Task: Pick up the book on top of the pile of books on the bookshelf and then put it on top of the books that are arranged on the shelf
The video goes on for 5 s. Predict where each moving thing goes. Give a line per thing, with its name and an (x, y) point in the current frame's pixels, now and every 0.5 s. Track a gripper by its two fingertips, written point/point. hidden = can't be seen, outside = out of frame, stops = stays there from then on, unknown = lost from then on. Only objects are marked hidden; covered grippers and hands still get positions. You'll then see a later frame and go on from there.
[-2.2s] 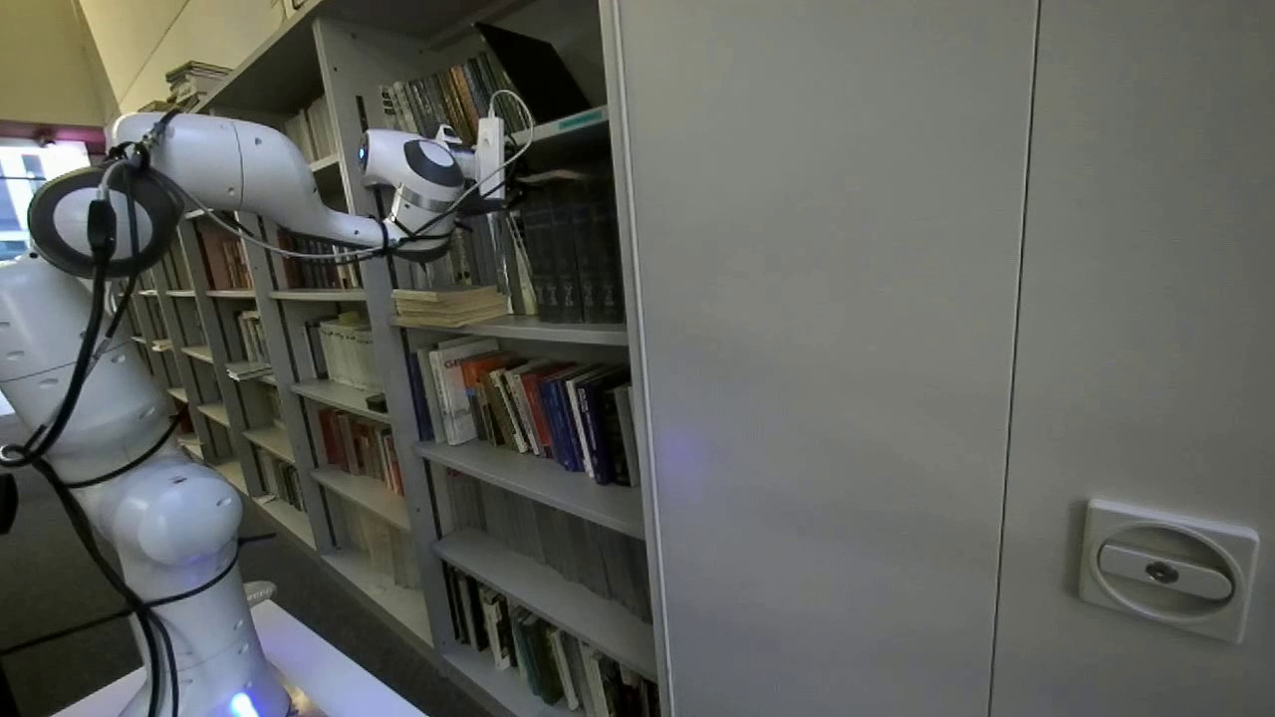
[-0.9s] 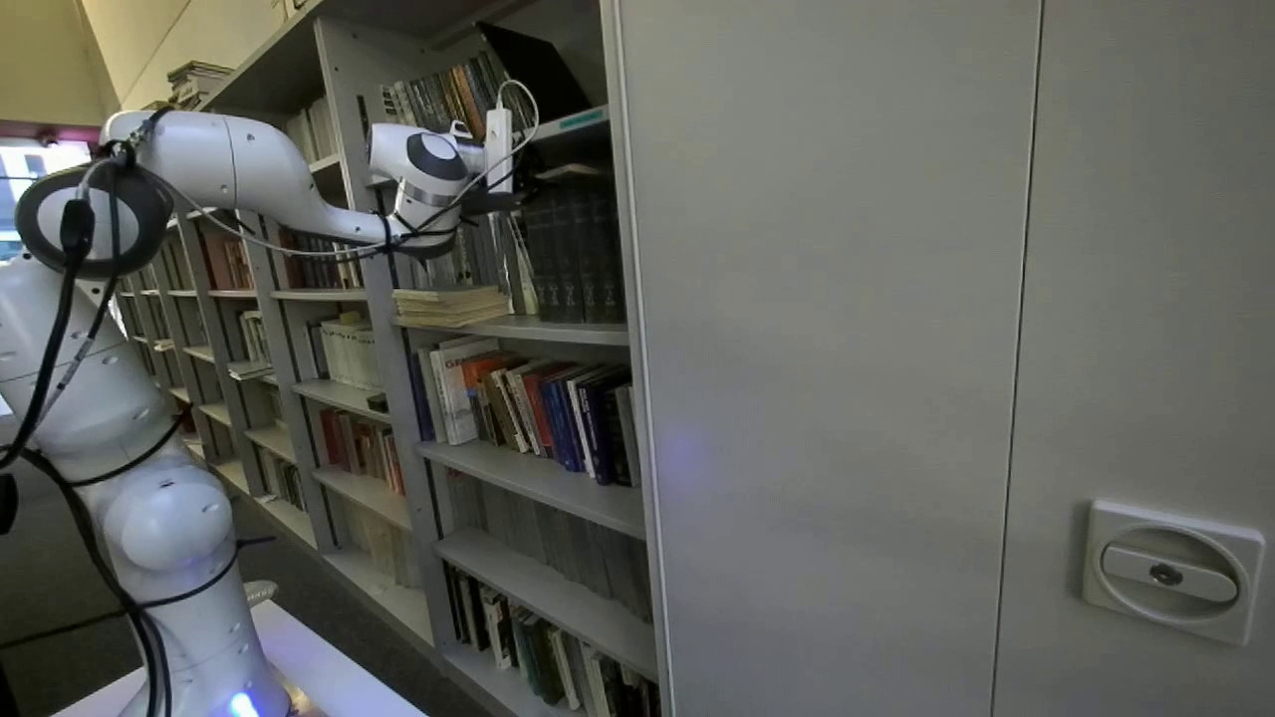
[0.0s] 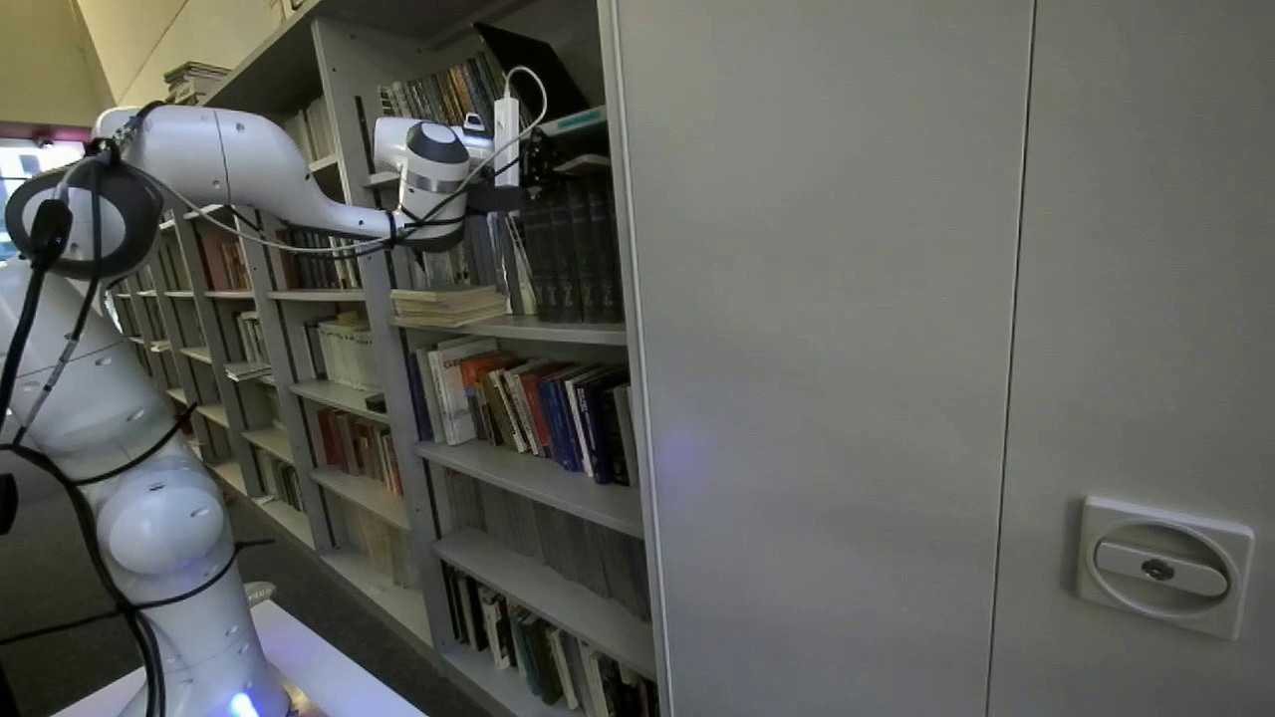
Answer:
gripper: (579, 166)/(579, 173) (578, 167)/(578, 174) (577, 168)/(577, 174) (577, 167)/(577, 173) (576, 166)/(577, 173) (566, 173)/(566, 179) (556, 172)/(557, 188) (560, 166)/(561, 206) (572, 163)/(572, 206) stops

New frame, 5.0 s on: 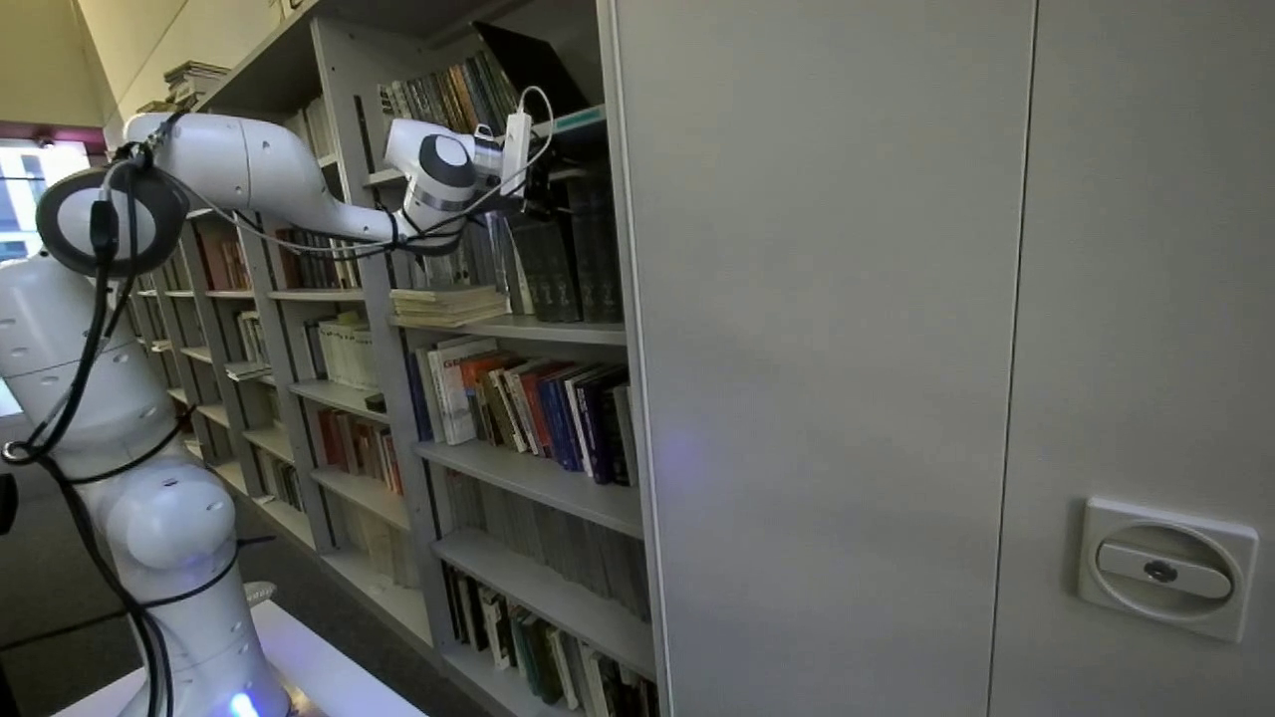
gripper: (575, 165)/(572, 209) (574, 164)/(570, 208) (572, 166)/(567, 211) (560, 177)/(554, 222) (541, 192)/(533, 236) (534, 180)/(529, 220) (539, 190)/(538, 205) (539, 182)/(539, 183) stops

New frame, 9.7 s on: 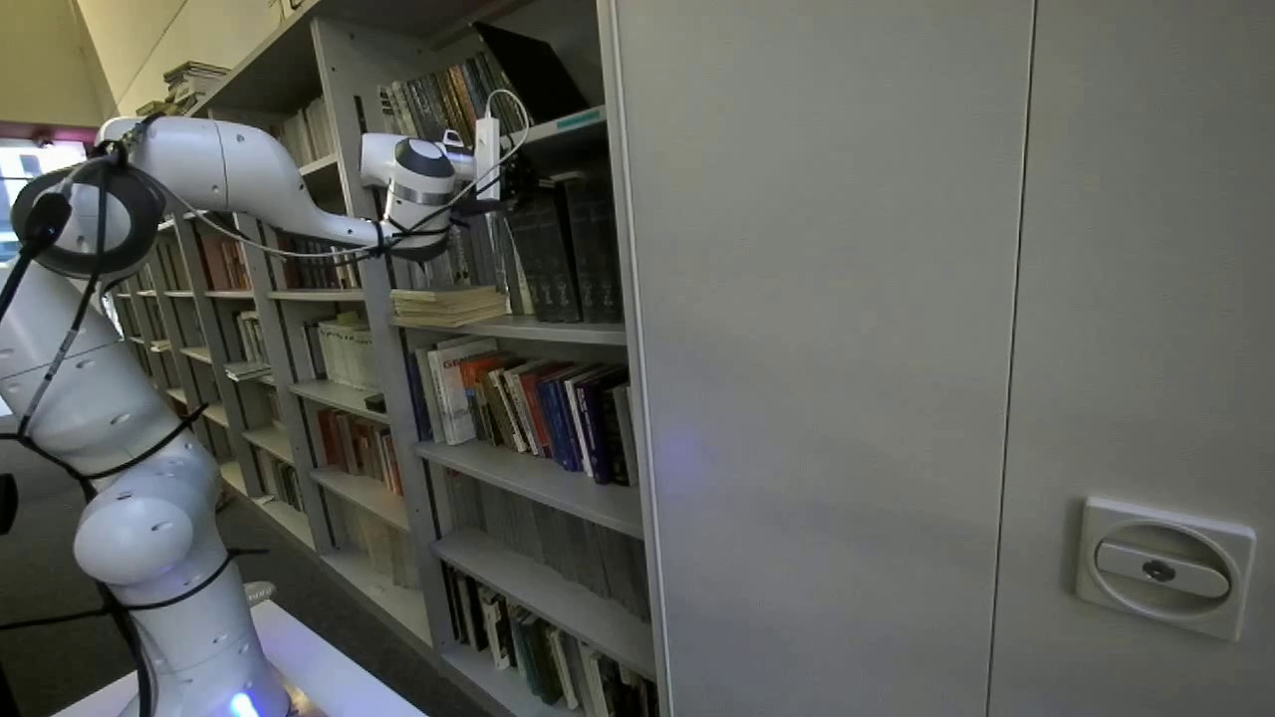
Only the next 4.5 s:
gripper: (551, 184)/(551, 184) (555, 205)/(555, 205) (541, 276)/(540, 279) (515, 270)/(515, 270) (528, 311)/(528, 311) (503, 317)/(503, 317) (492, 323)/(491, 323) (495, 322)/(486, 324) (503, 306)/(468, 315) (498, 308)/(450, 318)

